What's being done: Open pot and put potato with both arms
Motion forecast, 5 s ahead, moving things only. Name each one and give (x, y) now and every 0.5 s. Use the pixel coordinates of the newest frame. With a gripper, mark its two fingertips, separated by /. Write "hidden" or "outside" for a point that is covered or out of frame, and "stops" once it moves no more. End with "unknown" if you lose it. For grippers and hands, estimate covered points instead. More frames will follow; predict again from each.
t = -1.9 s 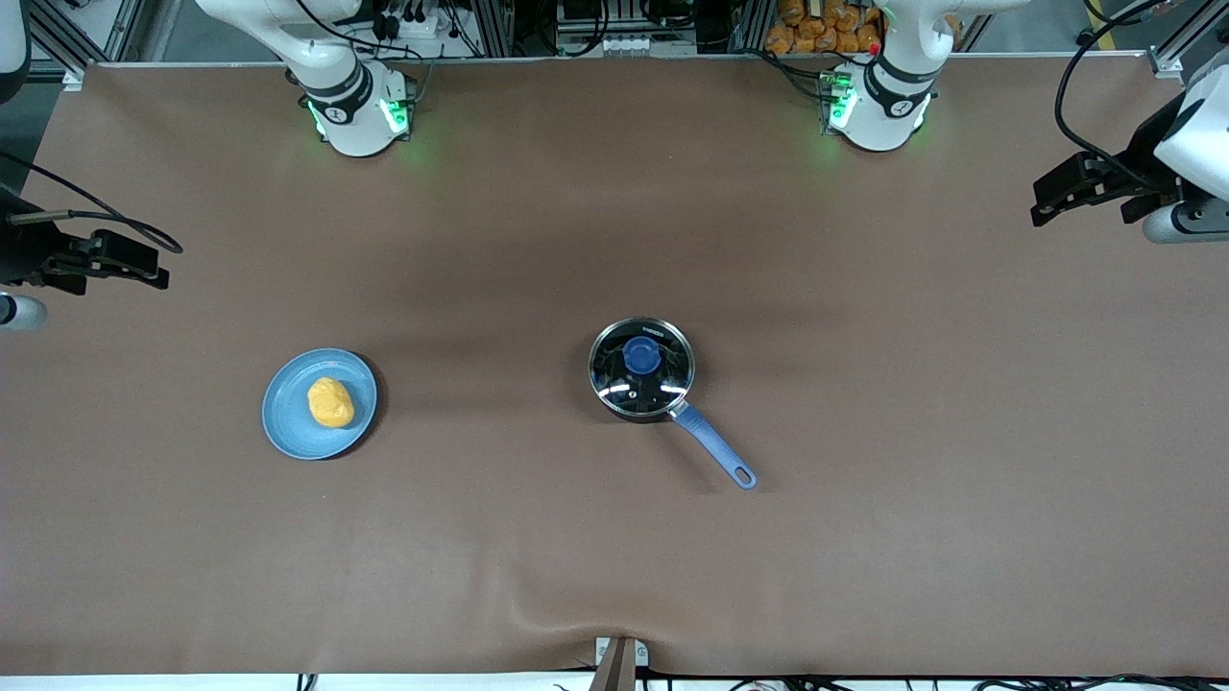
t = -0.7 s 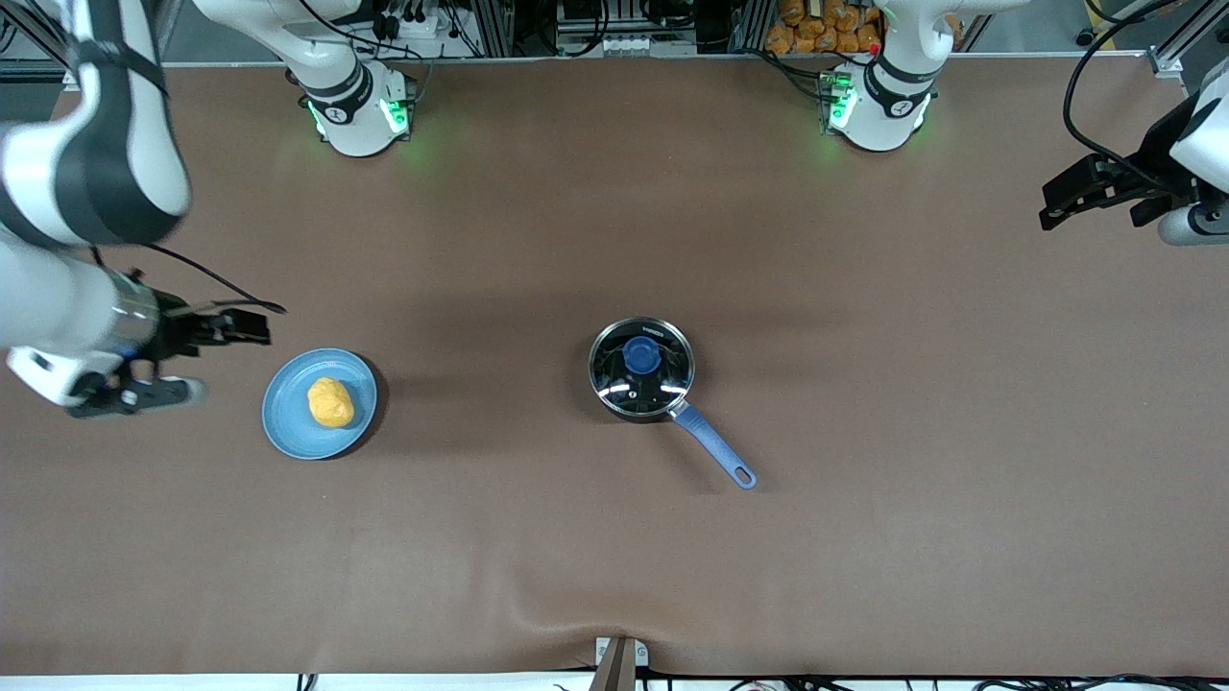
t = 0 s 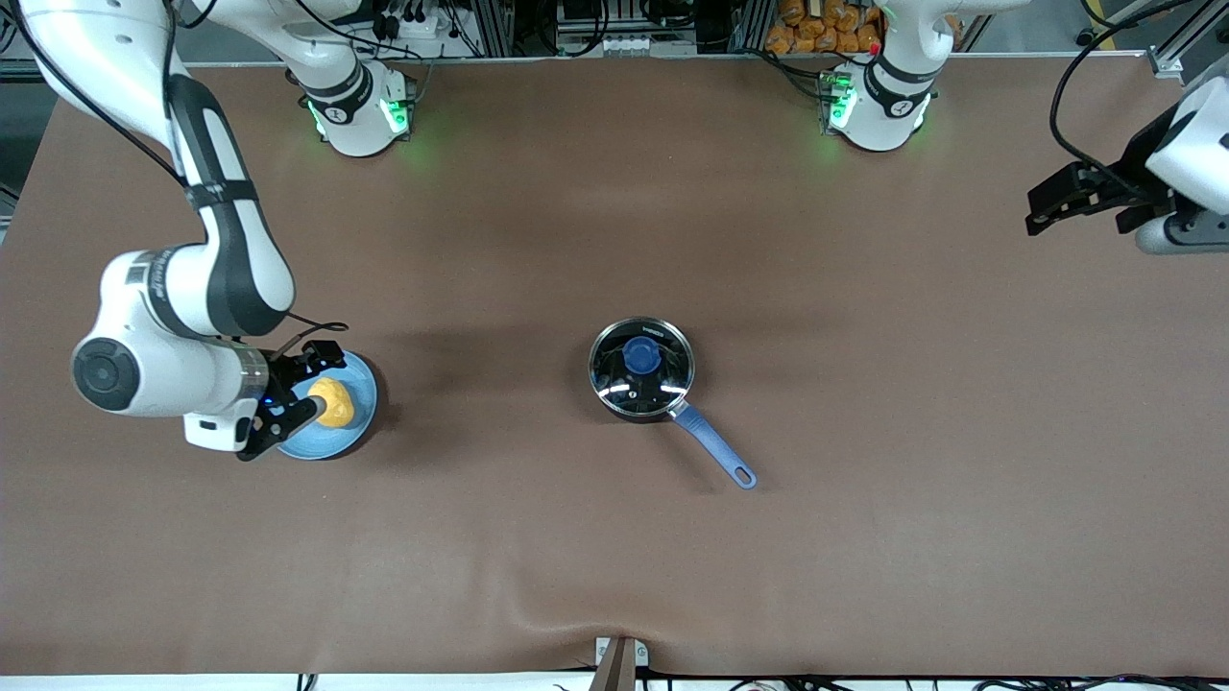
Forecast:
yellow potato: (330, 403) (332, 405) (332, 407) (332, 407) (334, 412) (344, 411) (375, 400) (408, 390) (436, 381) (466, 370) (491, 361)
robot's left gripper: (1032, 229)/(1115, 226) (995, 244)/(1077, 245) (949, 259)/(1028, 265) (854, 273)/(930, 288) (765, 294)/(839, 304) (710, 299)/(783, 307) (645, 319)/(711, 320) (622, 332)/(682, 329) (618, 354)/(673, 343) (616, 363)/(669, 351) (615, 365)/(667, 352)
robot's right gripper: (295, 395)/(340, 363) (302, 420)/(341, 384) (308, 420)/(345, 386) (316, 415)/(350, 385) (321, 418)/(344, 397) (326, 419)/(351, 397) (362, 399)/(390, 381) (396, 387)/(426, 371) (426, 376)/(457, 361) (444, 367)/(476, 355) (477, 353)/(510, 342)

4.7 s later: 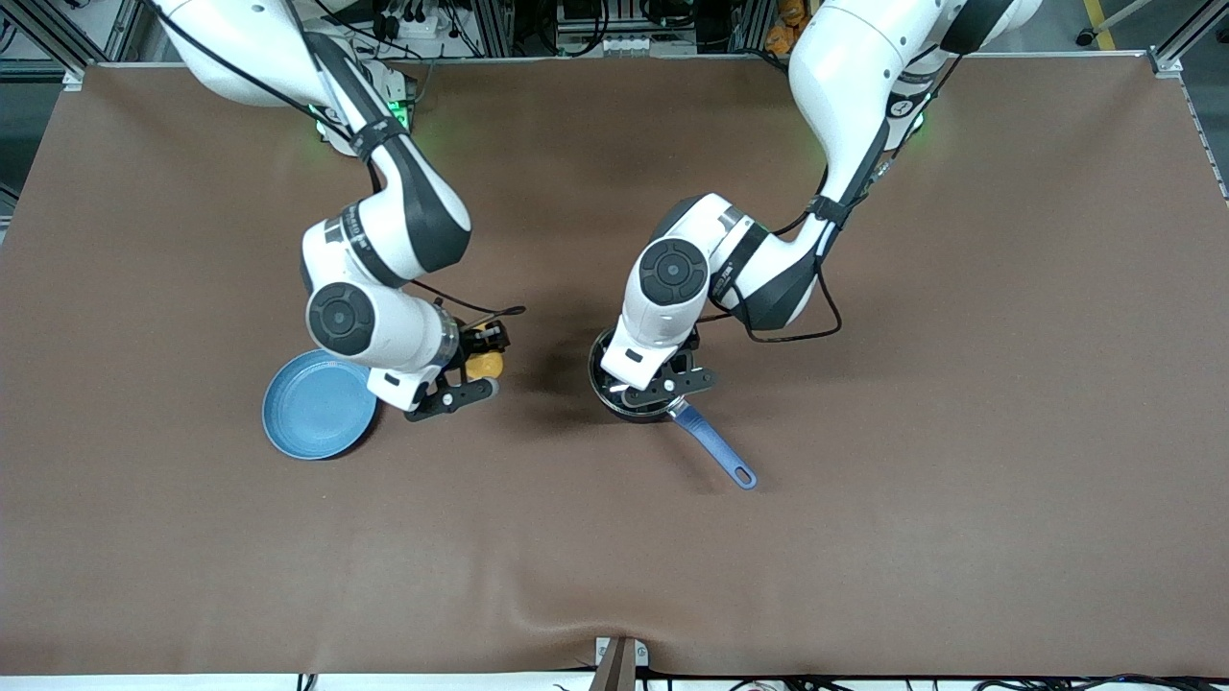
yellow potato: (484, 363) (498, 359) (512, 356) (548, 343) (585, 335) (612, 344) (639, 354) (653, 360) stops
glass lid with blue knob: (641, 367) (638, 368) (634, 368) (729, 374) (818, 379) (834, 383) (850, 387) (858, 389) (857, 388) (868, 390) (874, 392)
robot's left gripper: (616, 366)/(669, 353) (619, 365)/(663, 354) (621, 364)/(655, 356) (697, 362)/(735, 352) (826, 377)/(863, 366) (867, 381)/(903, 371) (857, 387)/(892, 379) (847, 387)/(880, 380) (849, 386)/(881, 379) (867, 388)/(899, 382) (877, 402)/(927, 393)
robot's right gripper: (467, 357)/(499, 346) (481, 352)/(514, 342) (492, 349)/(525, 339) (518, 341)/(552, 333) (570, 327)/(604, 320) (616, 364)/(649, 354) (632, 364)/(663, 353) (637, 362)/(667, 351) (638, 364)/(668, 353) (630, 370)/(677, 354) (616, 378)/(667, 362)

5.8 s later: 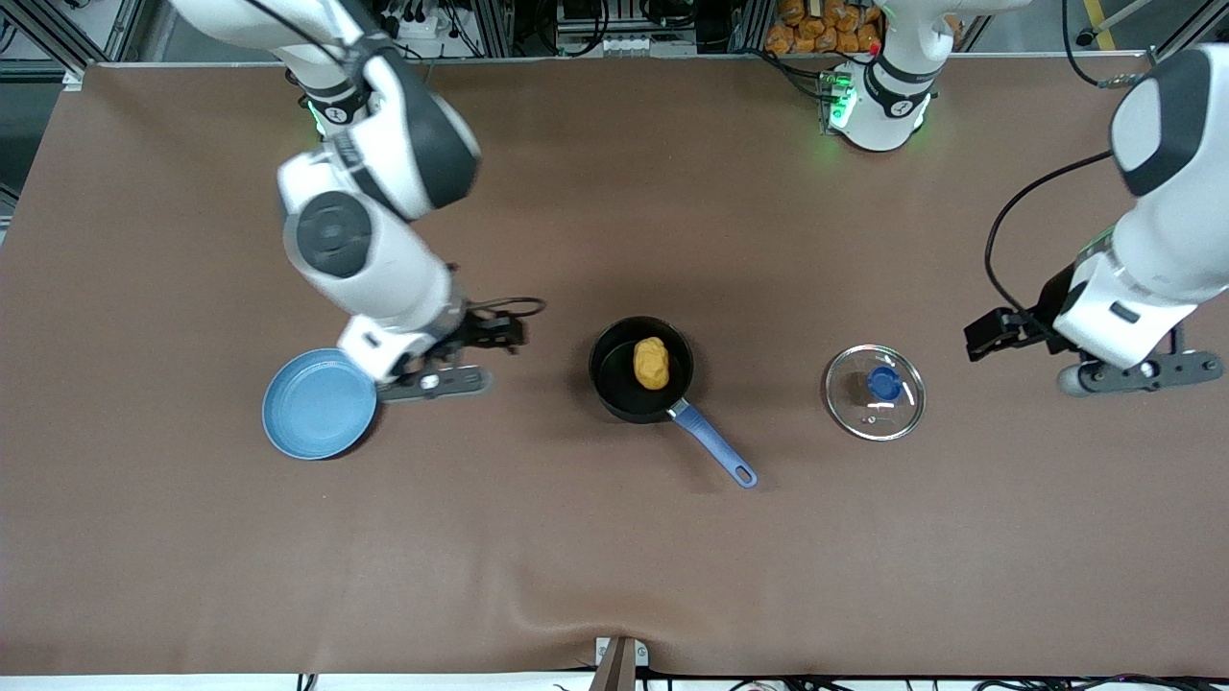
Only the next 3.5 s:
robot's left gripper: (974, 355)/(1047, 347) (1001, 311)/(1079, 303) (1007, 288)/(1087, 279) (1011, 265)/(1092, 257) (1013, 247)/(1093, 240) stops
robot's right gripper: (450, 355)/(512, 347) (298, 339)/(364, 335) (171, 305)/(242, 301) (93, 253)/(165, 254) (102, 253)/(174, 253) (99, 253)/(172, 253) (89, 253)/(163, 254) (69, 251)/(146, 252)

